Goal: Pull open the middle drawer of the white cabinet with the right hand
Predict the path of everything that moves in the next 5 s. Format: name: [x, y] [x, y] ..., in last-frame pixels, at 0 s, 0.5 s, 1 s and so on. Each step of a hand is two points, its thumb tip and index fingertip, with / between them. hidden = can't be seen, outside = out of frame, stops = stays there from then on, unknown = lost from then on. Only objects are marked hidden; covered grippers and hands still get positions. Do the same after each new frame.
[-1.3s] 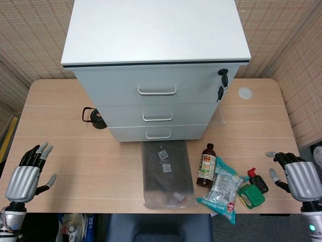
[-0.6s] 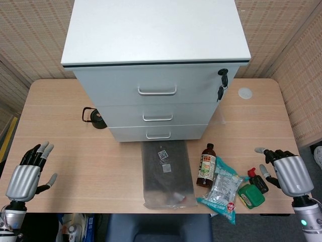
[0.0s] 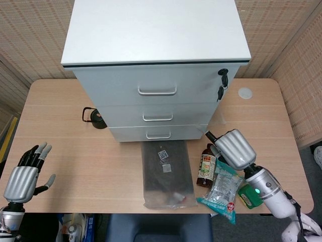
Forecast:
white middle drawer: [157, 115] [157, 115] [157, 115] [157, 115] [157, 117] [158, 122] [158, 127] [158, 131] [159, 135] stops
right robot hand: [212, 146]/[197, 127] [184, 137]/[167, 117] [173, 134]/[157, 118] [170, 134]/[155, 119] [170, 138]/[155, 123] [173, 147]/[157, 132] [176, 156]/[158, 142] [177, 166]/[159, 153] [178, 177]/[158, 163] [183, 184]/[158, 167] [225, 165]/[210, 149]

